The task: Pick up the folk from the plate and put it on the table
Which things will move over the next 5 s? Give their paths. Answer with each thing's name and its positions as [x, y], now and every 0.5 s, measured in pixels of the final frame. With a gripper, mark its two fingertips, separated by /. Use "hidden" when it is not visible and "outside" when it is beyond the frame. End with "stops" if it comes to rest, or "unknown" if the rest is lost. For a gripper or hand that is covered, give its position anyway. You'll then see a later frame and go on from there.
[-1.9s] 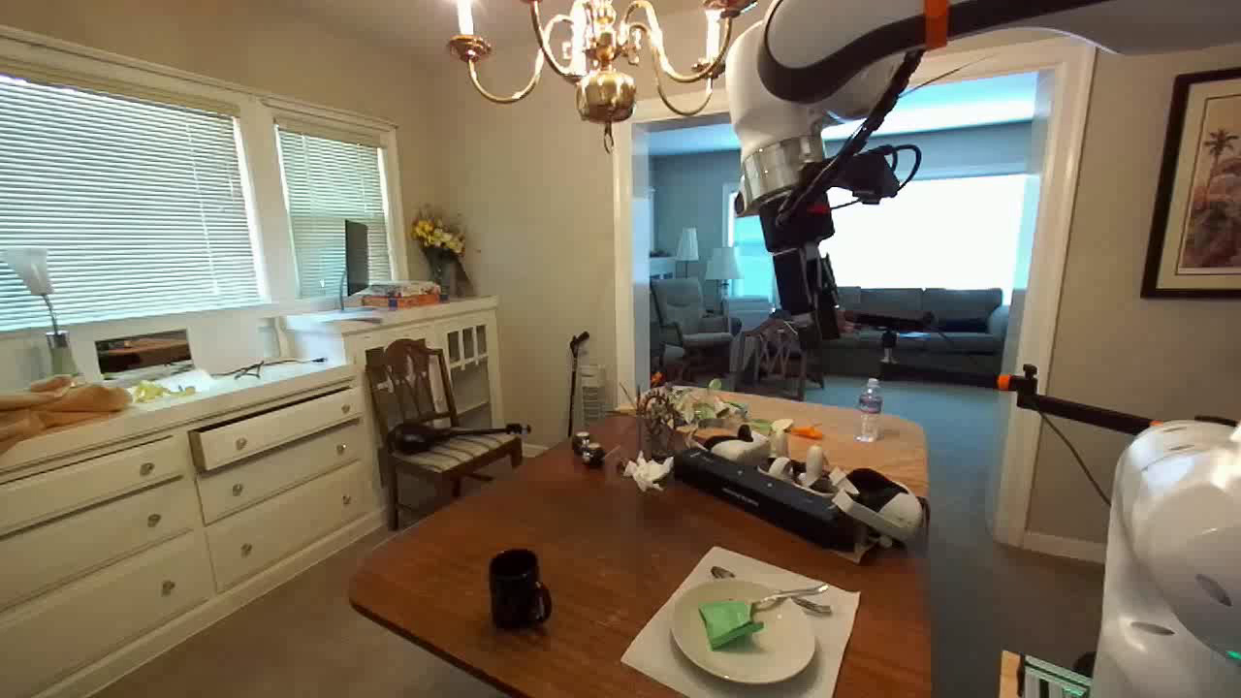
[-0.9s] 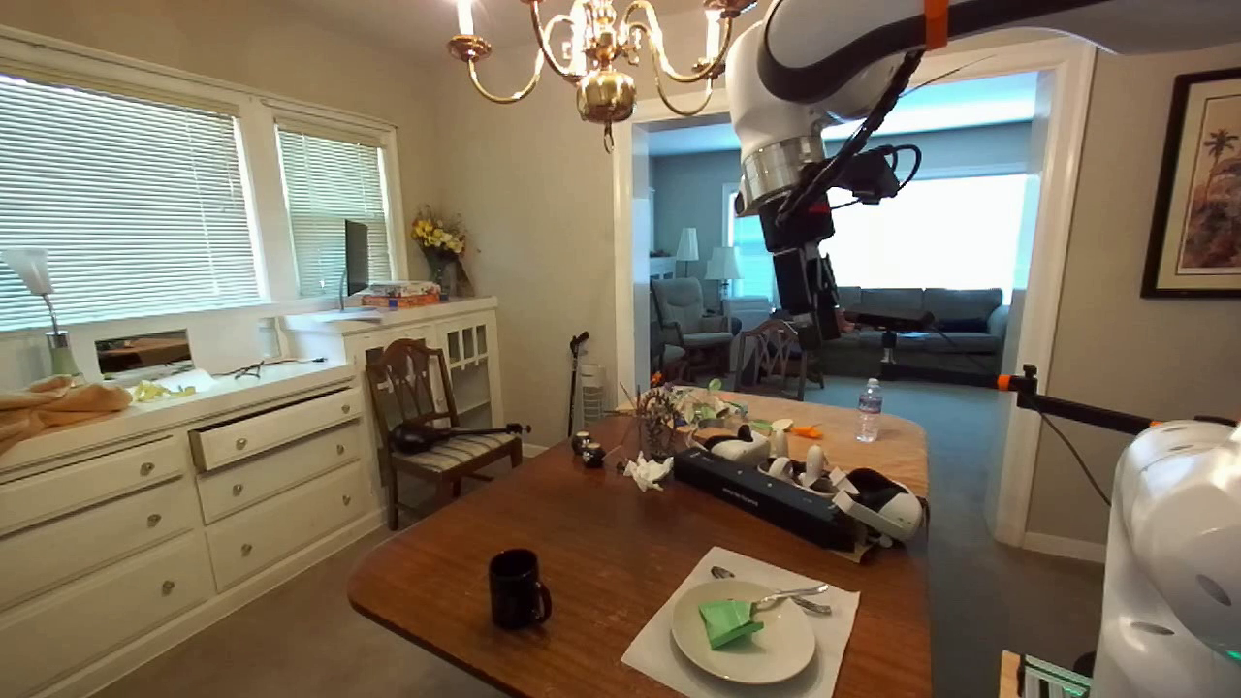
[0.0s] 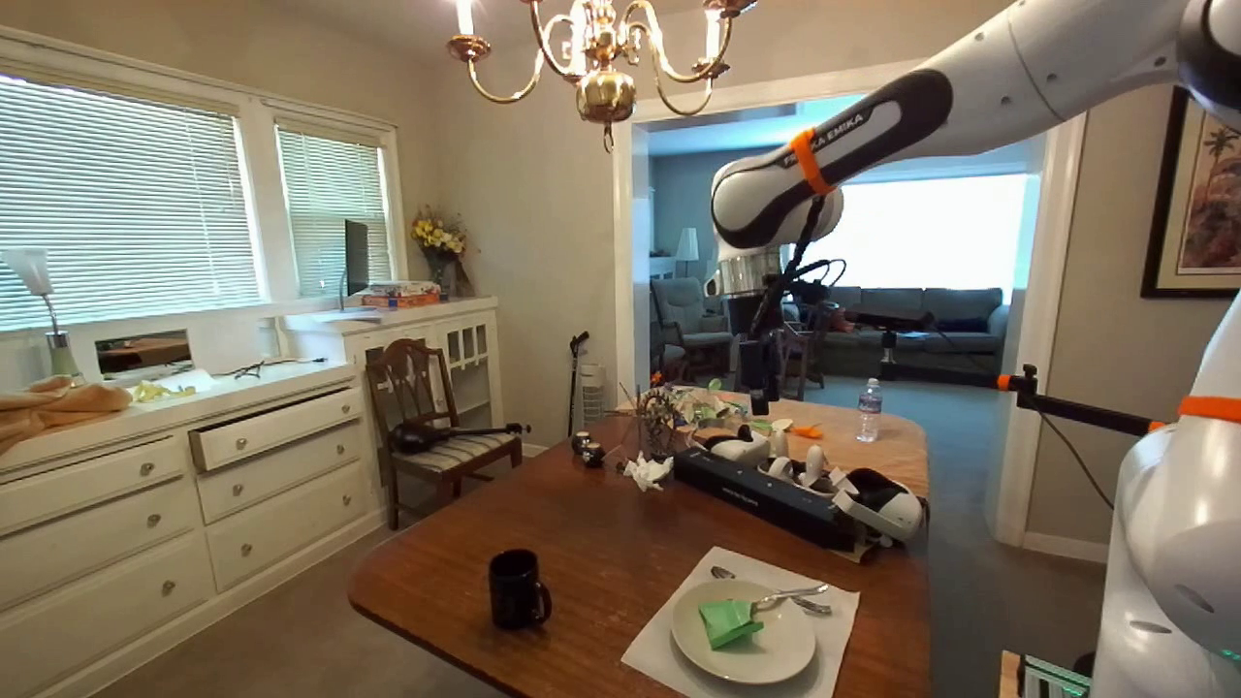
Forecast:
gripper: [773, 402]/[764, 415] [775, 444]/[763, 462] [776, 449]/[768, 468] [802, 496]/[805, 519] [815, 527]/[826, 557] [807, 546]/[823, 579] [806, 557]/[823, 591] [805, 558]/[823, 592] [798, 561]/[815, 594] [799, 571]/[813, 600] [803, 578]/[817, 606]

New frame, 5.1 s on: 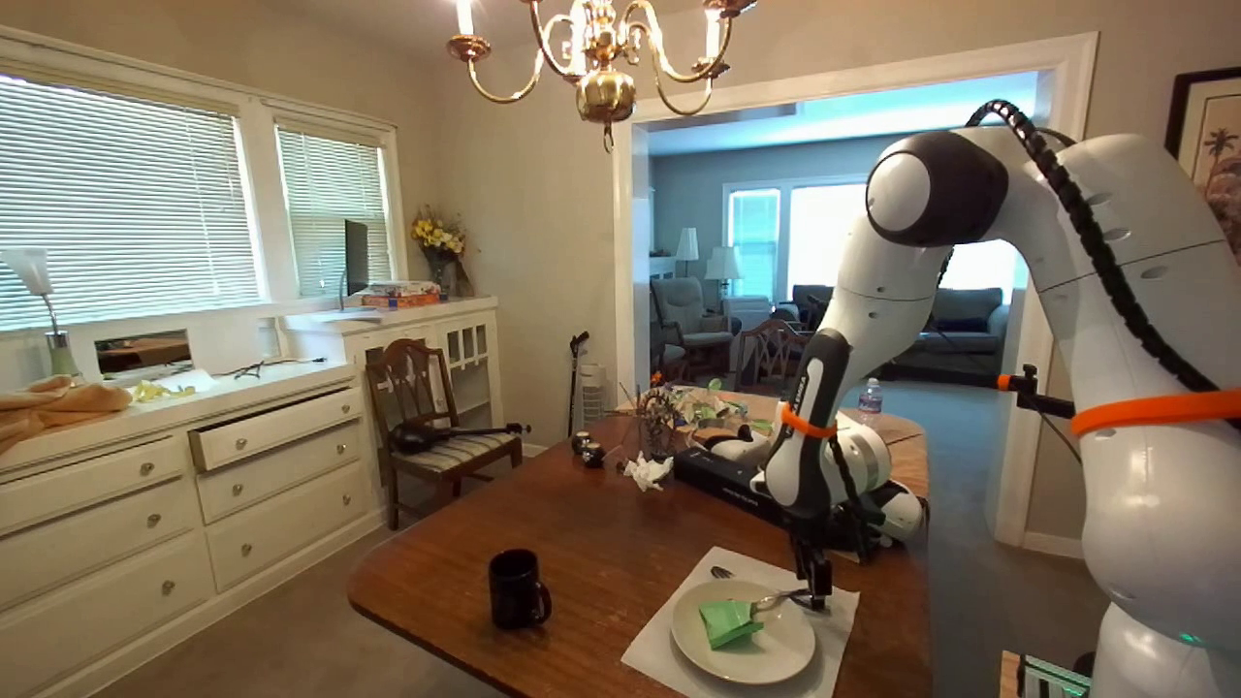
silver fork: [785, 597] [785, 597] [777, 594] [770, 590] [782, 579] [777, 563] [766, 557] [769, 563] [773, 570] [775, 580] [776, 585]
gripper: [803, 579]/[818, 607] [800, 590]/[808, 606] [798, 595]/[801, 602] [800, 592]/[803, 598] [813, 579]/[817, 586] [813, 556]/[817, 563] [790, 551]/[794, 559] [796, 551]/[801, 560] [807, 558]/[812, 566] [804, 567]/[810, 575] [799, 573]/[805, 581]

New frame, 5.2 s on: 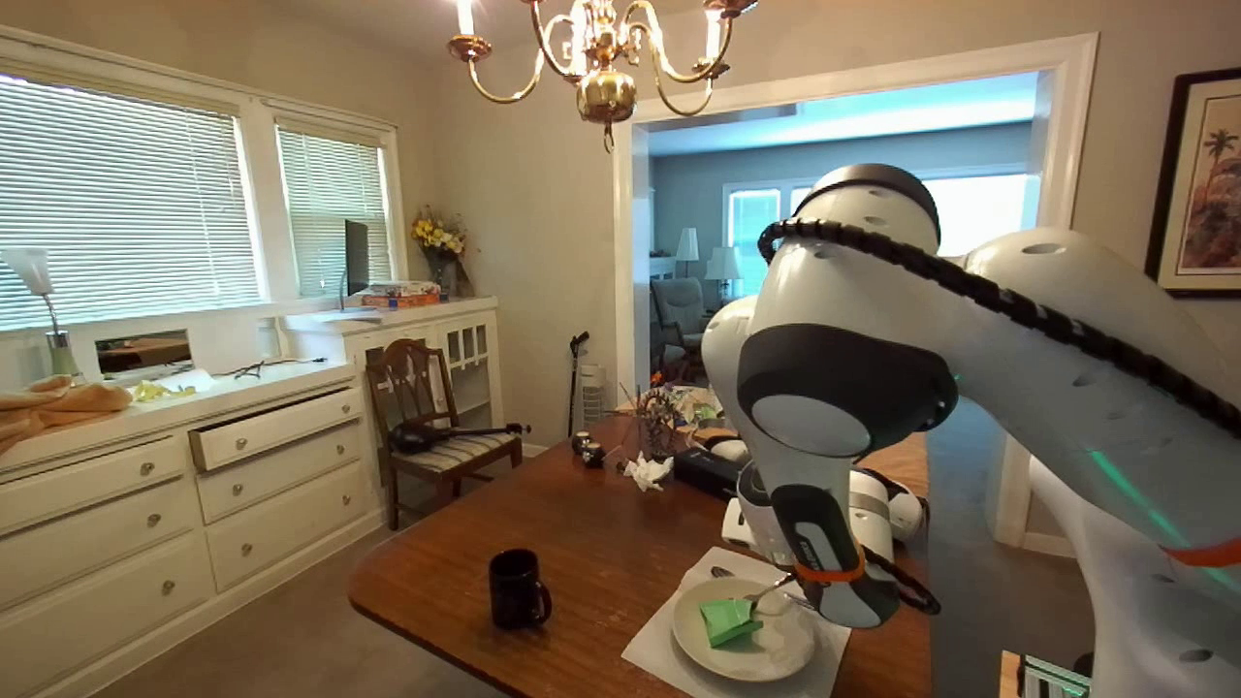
silver fork: [776, 586] [772, 583] [768, 581] [766, 580] [767, 581] [777, 592] [787, 603] [795, 612] [809, 639] stops
green packet: [729, 620] [728, 622] [726, 623] [730, 627] [741, 636] [744, 647] [747, 659] stops
gripper: [796, 575]/[802, 583] [785, 576]/[791, 584] [790, 577]/[795, 585] [790, 568]/[796, 576] [789, 569]/[796, 576] [797, 575]/[805, 582] [806, 582]/[815, 588] [816, 591]/[825, 598] [829, 625]/[839, 632] [844, 647]/[854, 655] [834, 644]/[844, 653]

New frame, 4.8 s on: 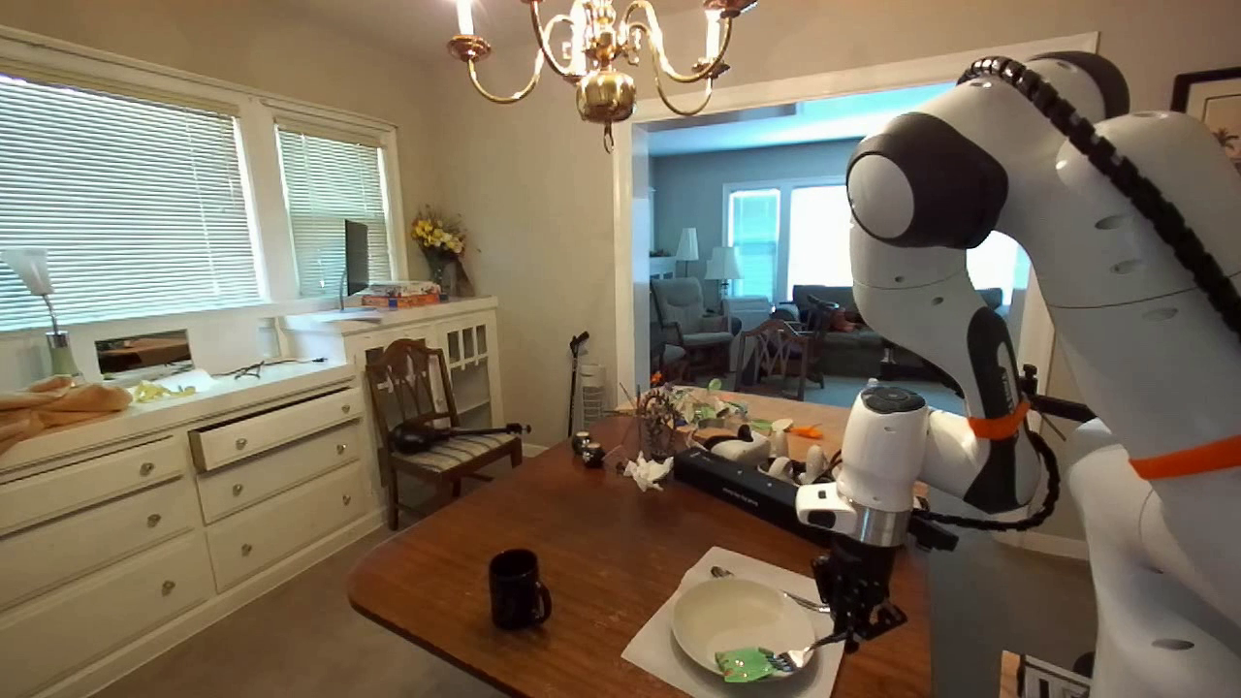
silver fork: [814, 648] [804, 649] [793, 644] [779, 627] [765, 611] [753, 592] [763, 540] [761, 544] [759, 555] [767, 562] [772, 566]
gripper: [839, 642]/[849, 651] [828, 646]/[838, 655] [818, 640]/[826, 649] [815, 641]/[822, 649] [800, 622]/[806, 631] [785, 597]/[789, 605] [794, 552]/[794, 558] [782, 559]/[780, 564] [782, 572]/[780, 577] [789, 578]/[787, 584] [792, 579]/[790, 584]

